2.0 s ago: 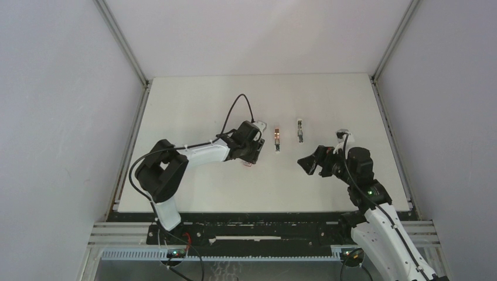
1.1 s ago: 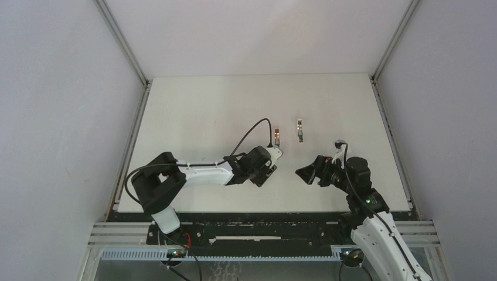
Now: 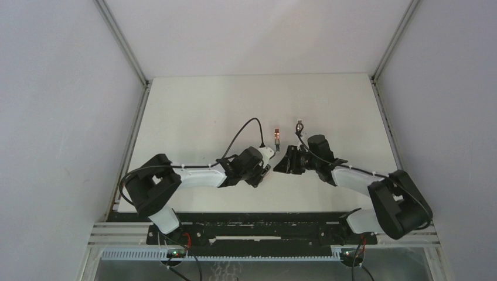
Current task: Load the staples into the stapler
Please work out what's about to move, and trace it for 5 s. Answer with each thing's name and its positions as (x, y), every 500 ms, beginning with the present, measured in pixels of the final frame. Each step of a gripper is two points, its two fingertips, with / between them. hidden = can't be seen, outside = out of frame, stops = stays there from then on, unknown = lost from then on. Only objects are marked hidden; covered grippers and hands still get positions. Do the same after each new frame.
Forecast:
robot's right gripper: (274, 169)/(279, 169) (266, 164)/(270, 164) (266, 165)/(269, 166) (264, 166)/(267, 167) (263, 167)/(265, 168) (262, 167)/(265, 168) (267, 164)/(271, 165) stops

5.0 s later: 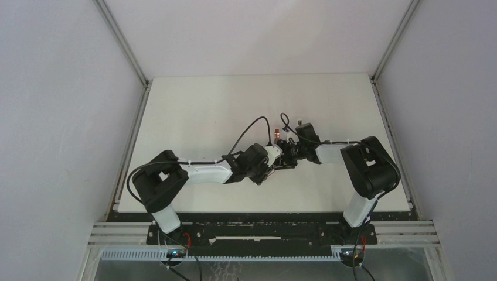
robot's left gripper: (261, 173)/(266, 178) (261, 173)/(266, 178) (262, 172)/(267, 178) (262, 172)/(267, 178) (261, 171)/(267, 179) (252, 171)/(262, 180) (241, 173)/(250, 174) (252, 181)/(256, 180) (258, 180)/(261, 179) (262, 177)/(263, 177) (261, 175)/(261, 175)
robot's right gripper: (267, 167)/(273, 168) (268, 166)/(273, 166) (269, 166)/(272, 166) (268, 167)/(270, 168) (268, 169)/(269, 169) (271, 173)/(271, 173) (278, 176)/(278, 176) stops

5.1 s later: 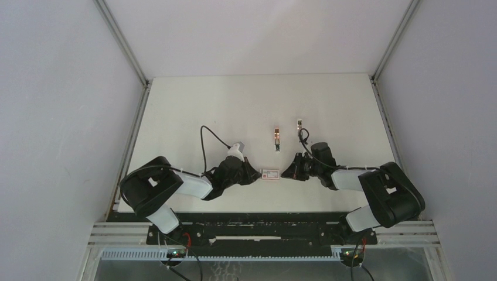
red and white staple box sleeve: (271, 175) (270, 174) (269, 175) (268, 175) (269, 175) (270, 174) (275, 173) (279, 170) stops
inner cardboard staple tray: (269, 175) (268, 174) (268, 175) (266, 175) (266, 174) (264, 172) (260, 170) (257, 171) stops
robot's left gripper: (260, 174)/(260, 174) (259, 174)/(259, 174) (258, 174)/(258, 174) (258, 175)/(258, 175) (257, 174)/(257, 174) (255, 171)/(255, 171) (251, 170)/(251, 170) (247, 171)/(247, 171) (250, 179)/(255, 179) (231, 165)/(243, 167) (215, 166)/(230, 168)
robot's right gripper: (281, 174)/(282, 174) (281, 173)/(283, 173) (275, 171)/(277, 172) (273, 173)/(274, 173) (273, 173)/(274, 173) (276, 173)/(276, 173) (281, 170)/(281, 170) (287, 168)/(288, 168) (288, 164)/(297, 165) (264, 165)/(272, 164) (253, 171)/(260, 170)

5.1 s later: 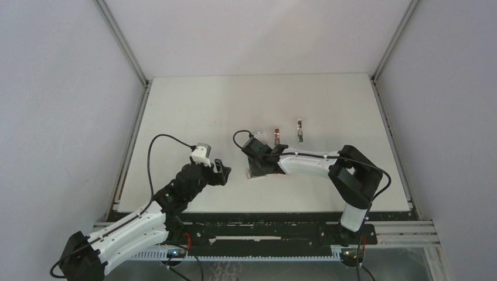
robot's left gripper: (214, 165)/(229, 168) (213, 165)/(228, 168) (212, 165)/(228, 168) (212, 165)/(227, 168) (216, 161)/(230, 163) (239, 167)/(244, 172) (249, 172)/(250, 177) (252, 172)/(252, 175) stops
robot's right gripper: (254, 172)/(261, 170) (255, 171)/(260, 170) (257, 172)/(260, 172) (258, 172)/(259, 172) (255, 165)/(256, 165) (255, 161)/(256, 161) (253, 162)/(253, 161) (249, 167)/(249, 166) (249, 170)/(249, 169) (248, 170)/(249, 169) (257, 163)/(260, 157)

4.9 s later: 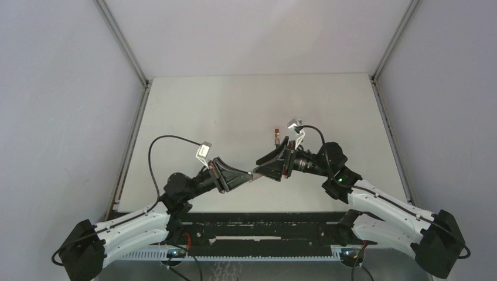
robot's left gripper: (252, 174)/(252, 175) (260, 185)/(261, 186) (268, 193)/(269, 193) (266, 195)/(268, 196) (266, 194)/(273, 198) (267, 197)/(277, 202) (269, 198)/(280, 203) (270, 201)/(280, 206) (268, 199)/(279, 203) (272, 199)/(282, 203) (276, 201)/(286, 206)
robot's right gripper: (254, 168)/(256, 161) (281, 155)/(289, 152) (290, 163)/(299, 159) (290, 165)/(299, 161) (291, 165)/(300, 161) (293, 165)/(302, 162) (296, 168)/(305, 167) stops

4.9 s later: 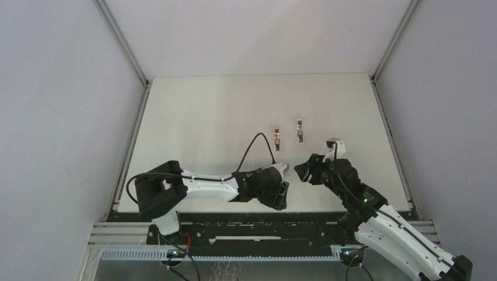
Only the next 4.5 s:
robot's left gripper: (276, 202)/(286, 207) (263, 181)/(277, 189) (214, 159)/(229, 160) (208, 157)/(223, 158) stops
robot's right gripper: (295, 167)/(305, 167) (296, 169)/(307, 169) (281, 193)/(293, 189) (270, 193)/(280, 188) (271, 194)/(277, 192) (272, 194)/(276, 192) (273, 194)/(275, 193) (276, 180)/(278, 180) (296, 138)/(298, 137) (299, 130)/(301, 130)

